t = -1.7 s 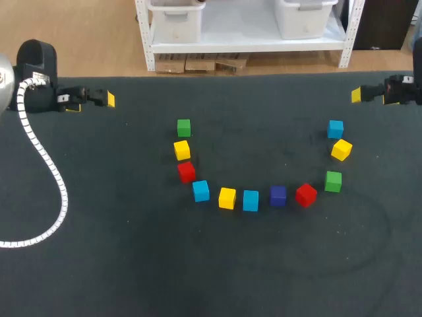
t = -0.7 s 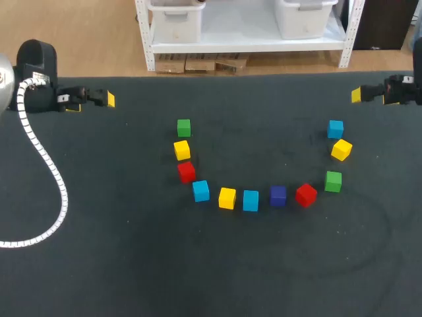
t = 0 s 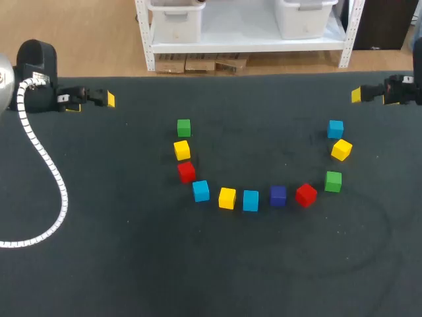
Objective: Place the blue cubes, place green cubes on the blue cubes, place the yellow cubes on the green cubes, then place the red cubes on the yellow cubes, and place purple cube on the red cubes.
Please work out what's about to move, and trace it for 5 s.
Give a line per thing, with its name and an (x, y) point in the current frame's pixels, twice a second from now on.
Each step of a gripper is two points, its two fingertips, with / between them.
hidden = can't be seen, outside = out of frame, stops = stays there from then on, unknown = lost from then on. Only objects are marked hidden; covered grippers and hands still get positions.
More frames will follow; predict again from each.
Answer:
light blue cube: (335, 129) (335, 129) (335, 129) (335, 129) (335, 129) (335, 129) (335, 129) (335, 129) (335, 129) (336, 129) (321, 132)
robot's right gripper: (355, 99)/(385, 101) (355, 99)/(385, 101) (355, 99)/(385, 101) (355, 99)/(385, 101) (351, 102)/(381, 102) (337, 113)/(367, 101) (332, 124)/(361, 111) (328, 123)/(359, 114) (326, 128)/(358, 122) (331, 133)/(347, 130) (327, 125)/(337, 123)

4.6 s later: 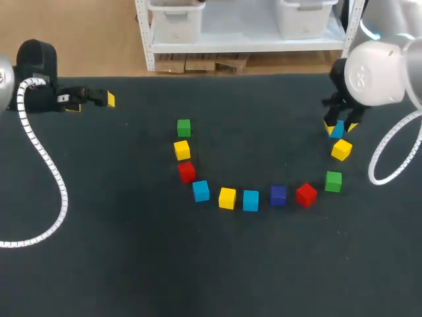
light blue cube: (336, 129) (317, 132) (297, 135) (279, 138) (271, 141) stops
robot's right gripper: (331, 133)/(346, 131) (320, 123)/(330, 119) (295, 133)/(302, 126) (284, 144)/(284, 134) (281, 145)/(275, 136) (277, 142)/(274, 133) (277, 142)/(275, 134) (279, 148)/(274, 130) (277, 143)/(274, 131) (278, 144)/(274, 134) (280, 147)/(271, 122)

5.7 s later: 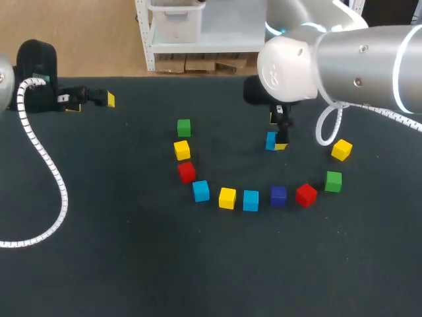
robot's left gripper: (79, 107)/(110, 103) (79, 107)/(110, 103) (79, 107)/(110, 103) (79, 107)/(110, 103) (79, 107)/(110, 103) (79, 107)/(110, 103) (79, 107)/(110, 103) (79, 107)/(110, 103) (79, 107)/(110, 103) (79, 107)/(110, 103) (85, 112)/(116, 112)
robot's right gripper: (280, 148)/(275, 124) (279, 145)/(276, 129) (278, 143)/(276, 134) (279, 147)/(274, 123) (290, 126)/(293, 103) (314, 102)/(330, 84) (333, 90)/(352, 73) (338, 94)/(358, 76) stops

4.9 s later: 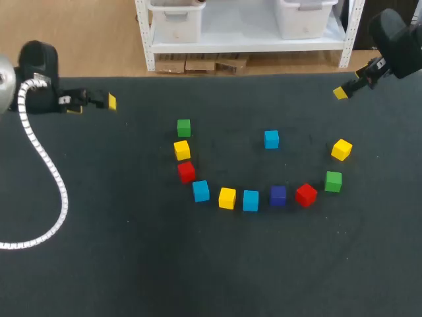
light blue cube: (201, 191) (201, 191) (201, 191) (201, 191) (201, 191) (201, 191) (200, 194) (199, 195) (199, 191) (204, 171) (214, 156)
robot's left gripper: (80, 109)/(112, 105) (111, 127)/(140, 139) (147, 148)/(163, 172) (184, 177)/(197, 206) (195, 181)/(201, 213) (199, 184)/(203, 216) (201, 182)/(205, 213) (199, 182)/(201, 201) (197, 184)/(199, 199) (200, 163)/(203, 177) (214, 142)/(217, 155)

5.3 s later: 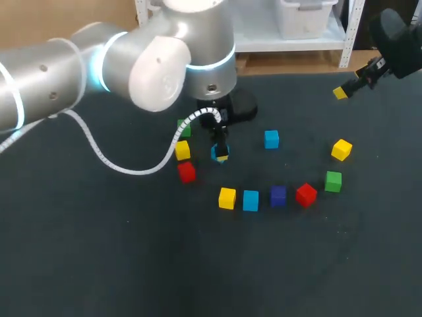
light blue cube: (220, 153) (219, 157) (220, 157) (220, 157) (226, 150) (235, 142) (249, 141) (252, 141) stops
robot's left gripper: (220, 144)/(222, 157) (212, 132)/(218, 159) (217, 137)/(215, 164) (219, 148)/(217, 165) (221, 142)/(222, 151) (233, 137)/(234, 146) (247, 135)/(249, 144) (251, 134)/(253, 143) (253, 135)/(255, 143) (253, 135)/(255, 144) (251, 132)/(255, 148)

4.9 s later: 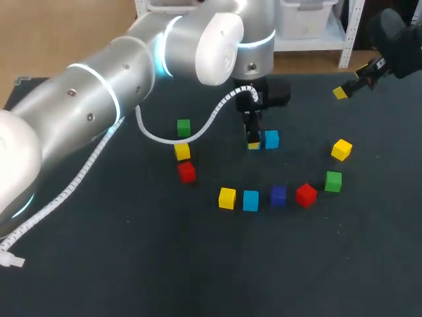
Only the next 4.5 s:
robot's left gripper: (251, 134)/(254, 146) (251, 130)/(256, 148) (252, 136)/(254, 144) (252, 129)/(257, 148) (242, 111)/(250, 134) (232, 125)/(241, 151) (235, 156)/(240, 187) (240, 176)/(240, 210) (248, 180)/(247, 212) (250, 185)/(251, 206)

